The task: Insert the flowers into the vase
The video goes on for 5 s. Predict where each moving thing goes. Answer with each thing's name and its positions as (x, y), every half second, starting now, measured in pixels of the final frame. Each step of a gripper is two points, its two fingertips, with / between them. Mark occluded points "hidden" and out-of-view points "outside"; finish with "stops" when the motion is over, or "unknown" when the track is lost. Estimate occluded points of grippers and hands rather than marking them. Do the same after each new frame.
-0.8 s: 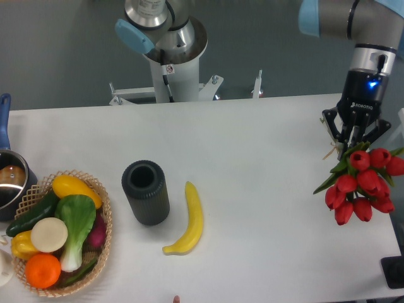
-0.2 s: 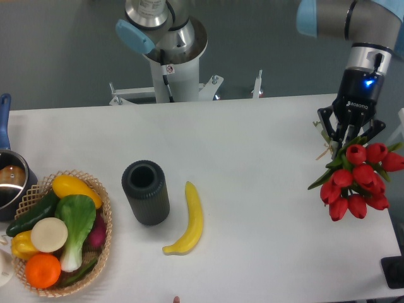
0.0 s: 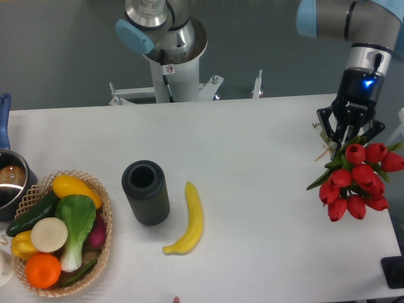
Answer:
red tulip bouquet: (353, 175) (329, 183) (279, 177) (209, 149) (139, 121) (124, 109) (119, 112) (121, 125) (122, 134) (122, 140) (122, 143)
gripper: (339, 162)/(332, 160) (327, 172)/(320, 170) (277, 179)/(270, 175) (216, 169)/(209, 164) (152, 155)/(147, 149) (131, 138)/(127, 132) (128, 140)/(124, 133) (132, 155)/(128, 149) (130, 164)/(126, 157) (130, 168)/(127, 161) (129, 169)/(125, 163)

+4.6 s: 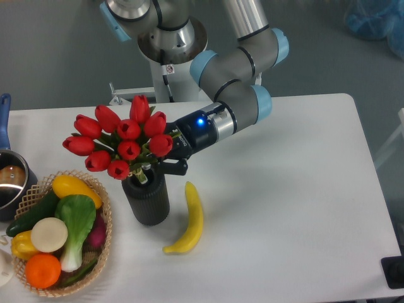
red tulip bouquet: (122, 141) (123, 144) (123, 147) (127, 151) (131, 154) (138, 157) (146, 159) stops
gripper: (131, 168)/(127, 162) (128, 168)/(124, 162) (130, 169)/(126, 163) (134, 175)/(130, 169) (138, 178)/(133, 170) (144, 181)/(133, 167) (150, 184)/(134, 162) (158, 187)/(135, 157) (165, 187)/(143, 159) (225, 173)/(197, 152) (348, 121)/(306, 115)

